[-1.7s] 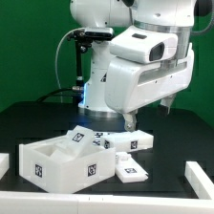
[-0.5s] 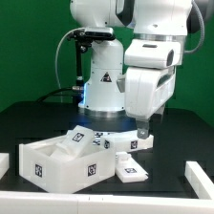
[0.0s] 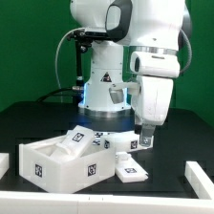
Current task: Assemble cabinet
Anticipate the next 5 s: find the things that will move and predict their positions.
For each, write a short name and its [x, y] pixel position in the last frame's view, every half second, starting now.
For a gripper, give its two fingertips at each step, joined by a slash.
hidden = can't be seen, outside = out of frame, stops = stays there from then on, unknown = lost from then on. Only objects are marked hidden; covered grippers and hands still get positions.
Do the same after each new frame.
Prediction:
white cabinet door with handle: [129, 167] [129, 167] [129, 167] [129, 167] [128, 168] [158, 156] [162, 146] [162, 140] [172, 143] [179, 147] [181, 153]
gripper: [144, 144]/[138, 134] [133, 152]/[129, 140] [125, 168]/[122, 153] [124, 166]/[122, 155] [124, 161]/[124, 160] [165, 146]/[165, 145] [161, 145]/[161, 144] [155, 134]/[154, 134] [174, 135]/[174, 134] [177, 140]/[177, 139] [178, 147]/[178, 146]

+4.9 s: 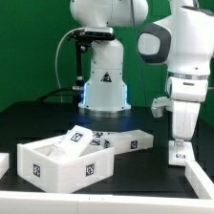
gripper: [179, 146]/[179, 146] [174, 143]/[174, 139] [171, 133]/[172, 123] [147, 117]/[159, 103] [116, 113]/[134, 96] [104, 109]/[130, 91] [87, 108]/[116, 88] [71, 124]/[103, 101] [62, 139]/[93, 114] [58, 150]/[89, 125] [61, 155]/[91, 129]

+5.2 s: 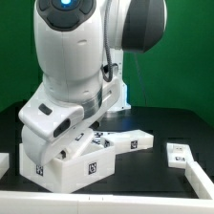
white cabinet door with handle: [71, 146] [70, 145] [69, 145] [67, 145] [71, 146] [75, 147] stops
gripper: [62, 155]/[91, 129] [62, 145]/[92, 117] [57, 148]/[86, 120] [57, 151]/[87, 123] [66, 144]/[79, 131] [72, 137]/[73, 136] [73, 137]/[73, 137] [54, 136]/[80, 117] [52, 136]/[85, 114] [56, 134]/[90, 119] [51, 142]/[83, 129]

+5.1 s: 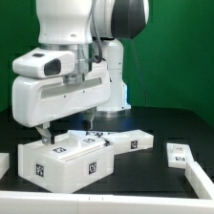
white cabinet door with handle: [75, 146] [75, 146] [75, 146] [84, 136] [93, 131] [84, 127] [64, 121] [51, 133] hidden hidden hidden
gripper: [50, 144]/[82, 132] [55, 150]/[87, 137] [65, 146]/[78, 141] [81, 129]/[84, 129] [99, 122]/[101, 121] [80, 112]/[82, 111] [63, 112]/[65, 112] [48, 127]/[50, 126] [48, 137]/[50, 136] [39, 131]/[59, 122] [34, 123]/[61, 115]

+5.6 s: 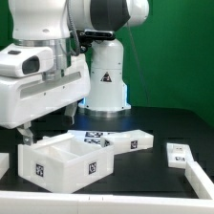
white open cabinet body: [66, 162] [66, 162] [66, 162] [71, 162] [93, 165] [103, 167] [110, 170] [131, 174] [149, 178] [169, 182] [169, 182]
gripper: [33, 142]/[64, 126] [31, 146]/[63, 131] [23, 168]/[57, 150] [28, 170]/[52, 157] [63, 166]/[66, 164] [93, 169]/[95, 167] [123, 173]/[124, 170] [129, 175]/[130, 172] [159, 184]/[158, 181] [181, 188]/[180, 185] [183, 192]/[177, 182]

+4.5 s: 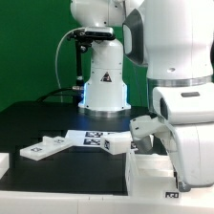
gripper: [181, 188]/[180, 185] [183, 192]/[177, 182] [171, 155]/[162, 141] [147, 145]/[145, 133] [86, 141]/[99, 134] [77, 142]/[92, 135] [33, 143]/[62, 135] [35, 145]/[65, 136] [35, 146]/[65, 137] [29, 150]/[58, 141] [36, 149]/[52, 143]

